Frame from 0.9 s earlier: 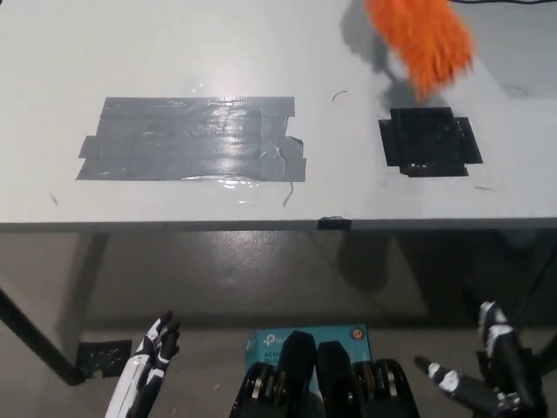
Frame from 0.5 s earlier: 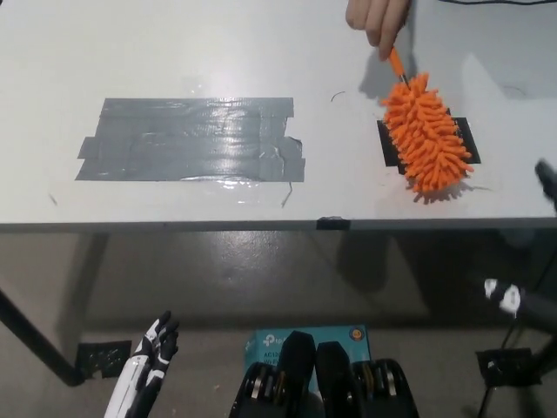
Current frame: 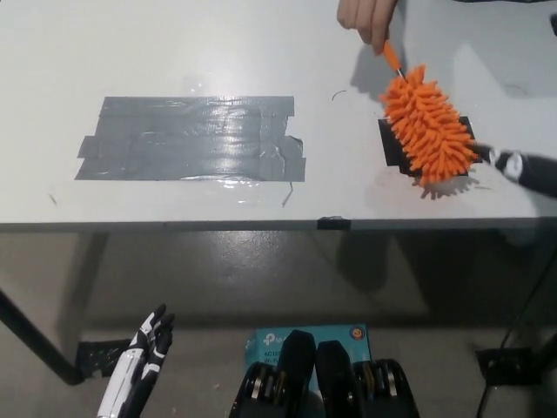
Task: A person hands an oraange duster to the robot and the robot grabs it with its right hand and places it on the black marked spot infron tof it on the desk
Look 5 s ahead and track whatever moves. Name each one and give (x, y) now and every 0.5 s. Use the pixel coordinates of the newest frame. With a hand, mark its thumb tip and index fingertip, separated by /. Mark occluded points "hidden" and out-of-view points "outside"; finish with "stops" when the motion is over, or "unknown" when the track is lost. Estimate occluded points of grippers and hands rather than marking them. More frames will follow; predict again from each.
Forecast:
orange duster: (425, 118) (439, 101) (441, 104) (450, 109) (468, 89) (487, 65) (479, 93) (451, 128) (447, 139) stops
left robot hand: (170, 327)/(164, 305) (173, 332)/(162, 304) (175, 330)/(160, 299) (178, 332)/(162, 298) (185, 339)/(169, 303) (191, 345)/(175, 307) (186, 348)/(169, 309) (178, 346)/(160, 308) (179, 331)/(161, 292) (188, 295)/(172, 259) (186, 270)/(182, 247)
right robot hand: (469, 146)/(551, 17) (432, 141)/(477, 46) (419, 138)/(445, 68) (436, 135)/(452, 81) (457, 115)/(473, 66) (471, 94)/(495, 39) (465, 118)/(484, 64) (426, 128)/(442, 73) (416, 67)/(448, 27) (457, 23)/(524, 0) (471, 203)/(526, 100)
human hand: (387, 35)/(378, 54) (399, 23)/(390, 41) (403, 28)/(395, 46) (410, 34)/(404, 50) (417, 35)/(413, 49) outside outside outside outside outside outside

